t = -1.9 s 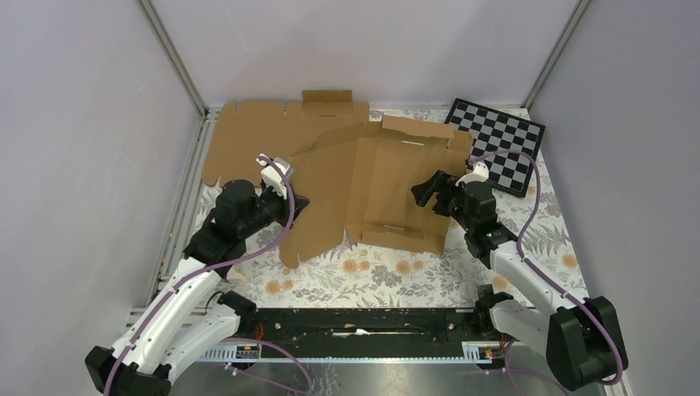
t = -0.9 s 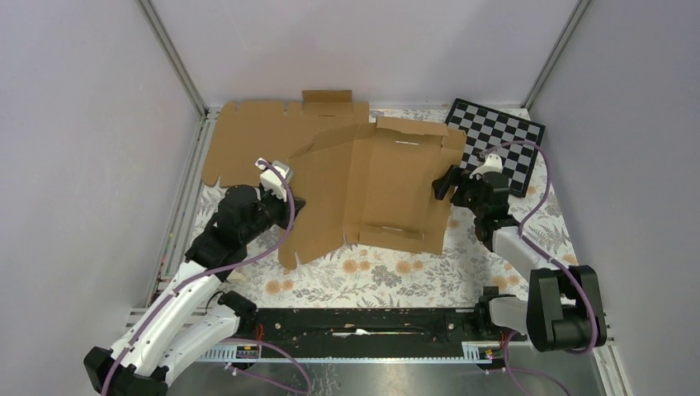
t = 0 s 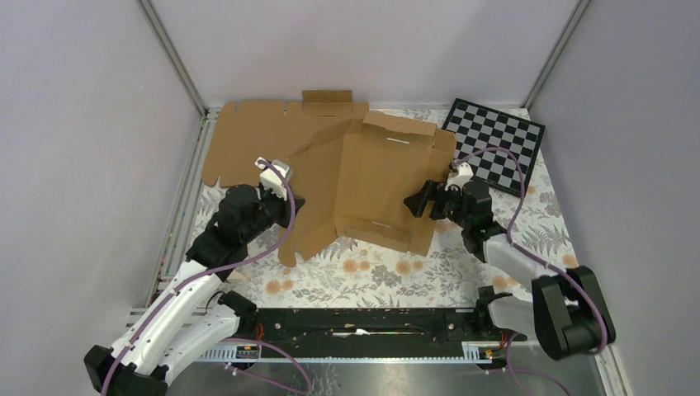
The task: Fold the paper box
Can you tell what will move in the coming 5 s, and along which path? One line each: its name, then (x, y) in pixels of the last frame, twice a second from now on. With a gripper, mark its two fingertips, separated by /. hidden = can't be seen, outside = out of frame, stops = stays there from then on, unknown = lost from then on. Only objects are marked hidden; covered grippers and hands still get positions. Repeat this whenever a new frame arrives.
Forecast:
partly folded cardboard box: (364, 186) (370, 187) (373, 190) (375, 192) (373, 191) (368, 184) (366, 181) (363, 179) (361, 176) stops
robot's right gripper: (405, 200)/(426, 198) (403, 220)/(425, 215) (401, 229)/(426, 223) (404, 231)/(427, 226) (399, 238)/(423, 234) (393, 240)/(419, 233) (390, 243)/(416, 232) (384, 251)/(408, 236) (387, 244)/(413, 232) (386, 237)/(413, 229) (386, 237)/(413, 231)

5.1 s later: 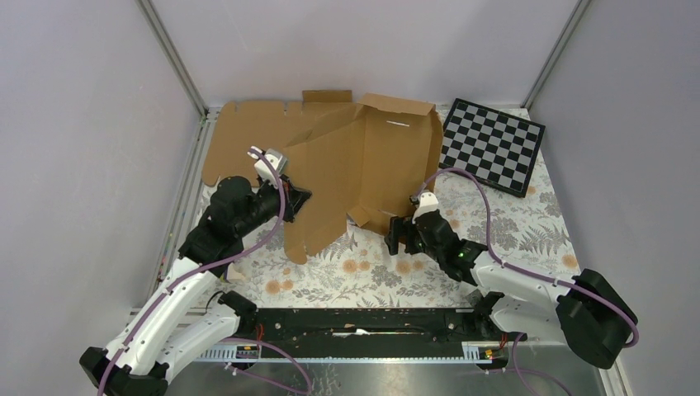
partly folded cardboard box: (359, 173) (366, 182) (369, 182) (370, 187) (368, 189) stops
robot's left gripper: (311, 192)/(311, 192) (309, 195)/(310, 195) (309, 195)/(310, 196) (307, 198)/(307, 198) (305, 198)/(306, 199) (304, 202)/(305, 202) (307, 200)/(307, 200) (302, 193)/(313, 198) (304, 190)/(318, 196) (305, 179)/(306, 179) (305, 188)/(306, 188)
robot's right gripper: (386, 237)/(413, 231) (388, 246)/(415, 243) (406, 241)/(435, 243) (425, 226)/(455, 231) (433, 214)/(462, 222) (418, 219)/(445, 222) (420, 213)/(424, 213) (424, 213)/(424, 213) (423, 214)/(423, 214) (416, 214)/(430, 211) (403, 226)/(426, 223)

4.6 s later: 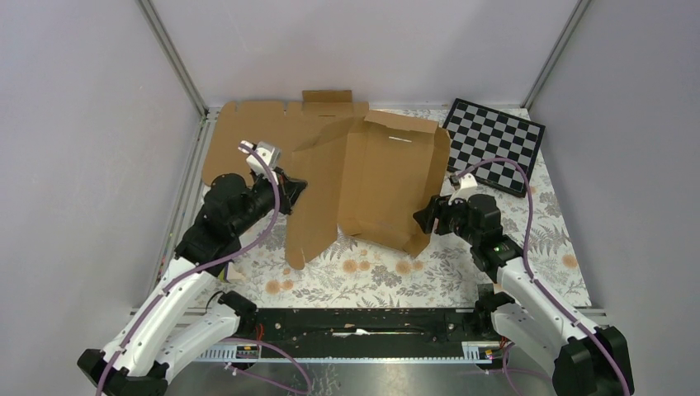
partly folded cardboard box: (364, 185) (364, 186) (364, 187) (363, 188) (362, 188) (360, 189) (358, 194) (357, 199) stops
robot's left gripper: (306, 181)/(306, 181) (306, 190)/(307, 190) (311, 192)/(311, 192) (318, 188)/(318, 188) (324, 184)/(324, 184) (324, 187)/(324, 188) (328, 198)/(328, 198) (331, 204)/(331, 205) stops
robot's right gripper: (414, 214)/(430, 210) (399, 231)/(420, 226) (393, 222)/(415, 217) (390, 232)/(412, 226) (384, 247)/(407, 235) (382, 246)/(405, 234) (381, 232)/(401, 228) (384, 228)/(397, 226) (397, 210)/(401, 210) (410, 198)/(411, 198) (389, 213)/(403, 213)

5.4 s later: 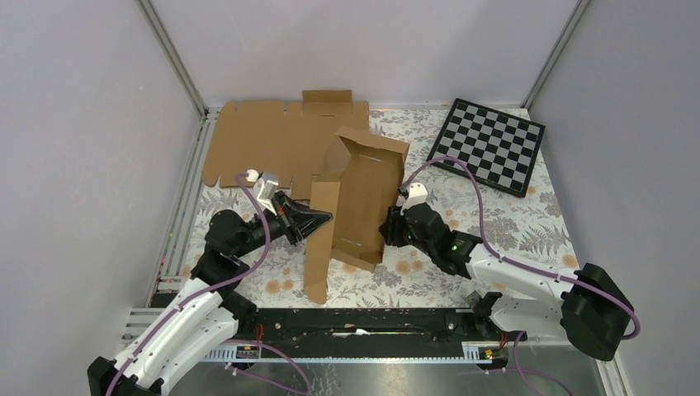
partly folded cardboard box: (353, 207) (359, 192) (366, 174) (369, 176) (372, 179) (374, 180) (377, 181) (371, 179) (362, 177) (357, 176) (362, 181)
robot's left gripper: (332, 213)/(332, 213) (332, 207)/(332, 207) (327, 193)/(328, 193) (332, 208)/(333, 208) (340, 209)/(340, 209) (341, 209)/(341, 209) (340, 208)/(340, 209) (338, 208)/(339, 209) (310, 201)/(310, 201) stops
robot's right gripper: (380, 228)/(389, 226) (407, 206)/(407, 206) (425, 186)/(425, 186) (427, 199)/(427, 199) (414, 206)/(417, 206) (400, 223)/(424, 219) (413, 177)/(441, 179) (408, 171)/(428, 170) (423, 174)/(423, 174) (421, 172)/(421, 172) (415, 171)/(416, 170)

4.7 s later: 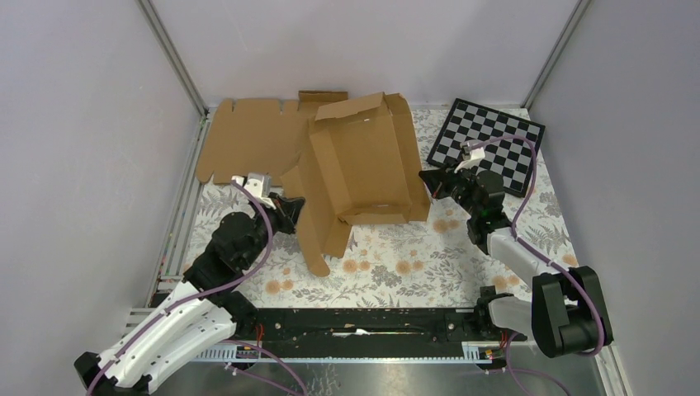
partly folded cardboard box: (357, 176) (367, 186) (369, 187) (372, 191) (375, 194) (375, 192) (378, 192) (367, 194) (361, 191) (368, 196) (370, 189)
robot's left gripper: (303, 198)/(304, 198) (312, 201)/(313, 201) (313, 203)/(313, 203) (311, 203)/(311, 204) (313, 202)/(314, 203) (329, 201)/(329, 202) (321, 199)/(322, 200) (297, 192)/(314, 195) (303, 185)/(303, 185) (312, 190)/(313, 191) (320, 187)/(321, 187)
robot's right gripper: (420, 172)/(420, 172) (408, 173)/(413, 171) (409, 173)/(419, 170) (418, 182)/(429, 181) (432, 189)/(432, 189) (422, 189)/(424, 189) (432, 198)/(432, 198) (419, 201)/(419, 201) (407, 209)/(425, 205) (403, 216)/(426, 212) (400, 205)/(424, 201)

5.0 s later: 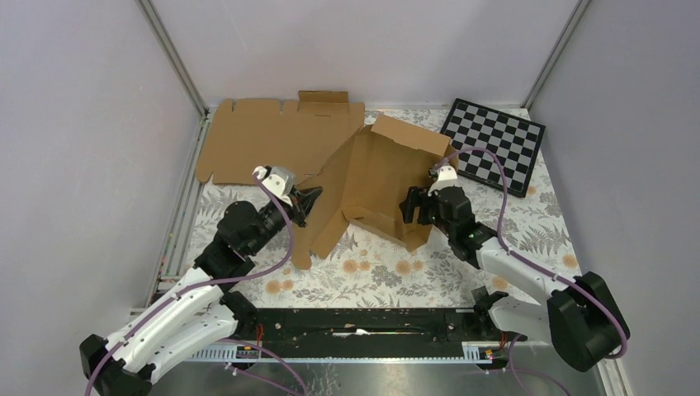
partly folded cardboard box: (370, 188) (370, 186) (363, 187) (357, 187) (366, 191) (374, 194) (379, 194) (384, 194) stops
robot's left gripper: (321, 187)/(321, 187) (319, 189)/(319, 189) (319, 191)/(320, 192) (319, 192)/(319, 193) (324, 197)/(325, 197) (326, 198)/(327, 198) (322, 197)/(323, 197) (323, 198)/(324, 198) (329, 198)/(330, 199) (326, 198)/(326, 198) (321, 196)/(322, 197)
robot's right gripper: (400, 204)/(424, 201) (401, 205)/(424, 199) (390, 222)/(412, 207) (382, 231)/(406, 214) (383, 234)/(409, 221) (400, 214)/(430, 213) (399, 233)/(429, 230) (397, 246)/(426, 241) (403, 236)/(433, 231) (423, 205)/(453, 207) (447, 198)/(472, 211)

